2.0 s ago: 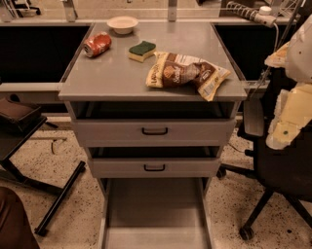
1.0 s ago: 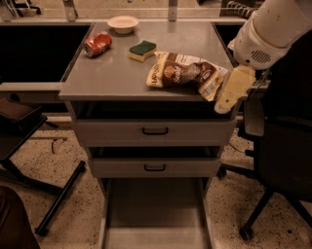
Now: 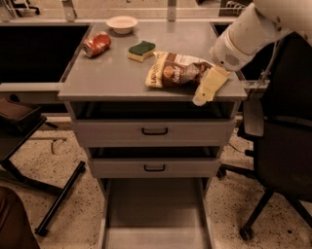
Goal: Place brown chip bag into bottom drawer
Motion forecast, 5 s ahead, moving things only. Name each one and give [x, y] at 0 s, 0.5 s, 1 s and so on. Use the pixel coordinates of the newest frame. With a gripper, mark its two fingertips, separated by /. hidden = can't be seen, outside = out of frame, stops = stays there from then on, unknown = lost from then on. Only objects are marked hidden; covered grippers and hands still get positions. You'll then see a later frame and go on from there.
brown chip bag: [188, 73] [188, 73] [188, 73] [188, 73] [194, 73] [201, 73] [203, 73] [203, 70] [205, 65] [220, 53] [240, 41]
robot gripper: [198, 103]/[196, 97] [175, 103]/[174, 96] [160, 95]/[159, 89] [155, 85]/[155, 79] [172, 81]/[172, 75] [188, 80]/[188, 72] [194, 82]/[193, 72] [192, 78]/[192, 70] [192, 71]/[192, 65] [206, 50]/[206, 44] [224, 32]/[224, 26]

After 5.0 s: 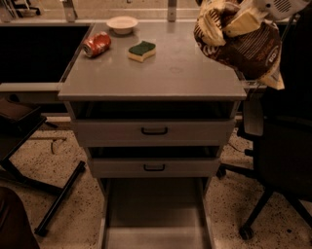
brown chip bag: [240, 41] [236, 63] [234, 80] [231, 100] [215, 142] [201, 176] [197, 187] [180, 190] [154, 203] [137, 204] [135, 181]
robot gripper: [224, 32]/[224, 26] [222, 54]/[223, 48] [221, 71]/[223, 64] [218, 90]/[220, 84] [205, 133]/[207, 127] [193, 169]/[195, 163] [188, 180]/[191, 174] [173, 184]/[175, 179] [147, 199]/[149, 194] [130, 201]/[132, 196] [129, 177]/[131, 173]

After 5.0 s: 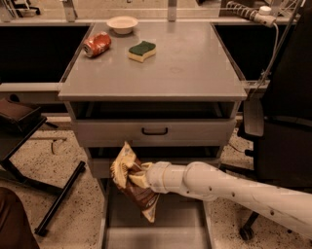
brown chip bag: [135, 181] [135, 180] [141, 183] [150, 187] [159, 191] [168, 196] [169, 199] [174, 211] [178, 219] [181, 225] [181, 226]
robot gripper: [129, 177]/[131, 173] [129, 176]/[132, 171] [137, 178]/[139, 174] [148, 182]/[151, 178] [159, 187]/[162, 182] [168, 189]/[171, 186] [169, 192]/[172, 188] [174, 203]/[176, 199] [178, 212]/[180, 209] [181, 219]/[183, 215] [180, 219]/[182, 216]

